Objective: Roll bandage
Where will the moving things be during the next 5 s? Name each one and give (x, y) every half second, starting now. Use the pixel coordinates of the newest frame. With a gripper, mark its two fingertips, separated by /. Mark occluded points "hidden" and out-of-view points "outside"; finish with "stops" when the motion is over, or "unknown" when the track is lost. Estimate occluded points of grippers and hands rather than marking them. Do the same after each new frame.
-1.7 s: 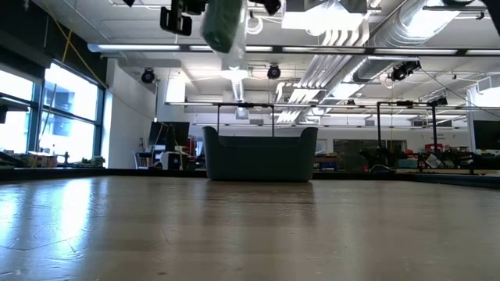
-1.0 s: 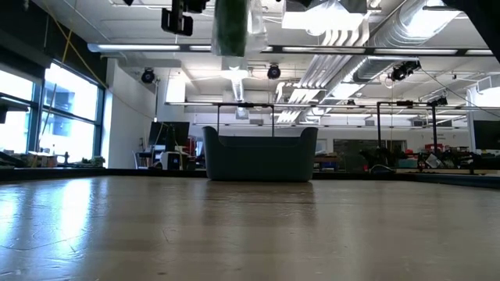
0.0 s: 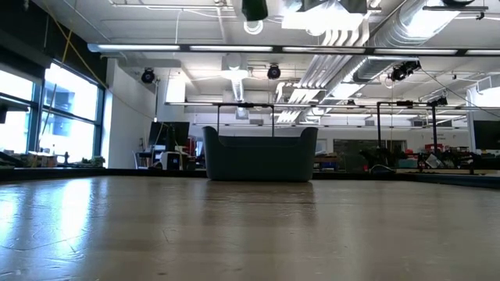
green bandage roll: (254, 3) (253, 3) (250, 2) (232, 7) (230, 9) (246, 5) (246, 8) hidden hidden (214, 2) (223, 18)
clear plastic bag: (264, 2) (264, 2) (260, 2) (246, 8) (246, 12) (258, 12) (258, 14) (244, 7) (232, 3) (229, 6) (233, 19)

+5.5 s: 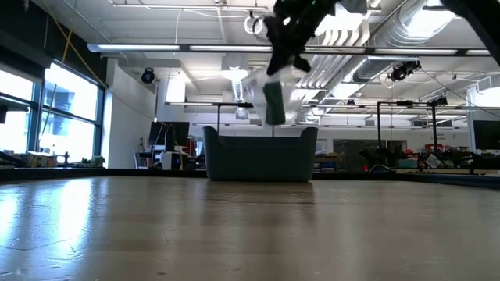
green bandage roll: (274, 103) (240, 131) (242, 137) hidden hidden hidden hidden hidden hidden hidden hidden
clear plastic bag: (271, 96) (241, 129) (246, 135) (262, 148) stops
left gripper: outside outside outside outside outside outside outside outside (134, 18)/(131, 21) (139, 88)/(136, 92) (135, 86)/(132, 90)
right gripper: (268, 74)/(271, 75) (241, 116)/(244, 116) (257, 109)/(262, 115) (302, 56)/(307, 68) outside outside outside (380, 89)/(383, 92) stops

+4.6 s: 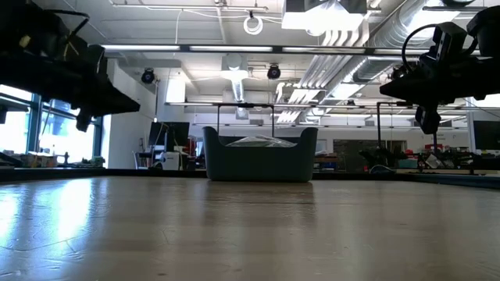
left gripper: (140, 105)/(137, 109) (134, 81)/(131, 85) (129, 67)/(127, 70) stops
right gripper: (380, 89)/(383, 92) (380, 89)/(383, 92) (382, 83)/(385, 86) (389, 68)/(392, 71) (396, 53)/(399, 57) (401, 56)/(404, 60) stops

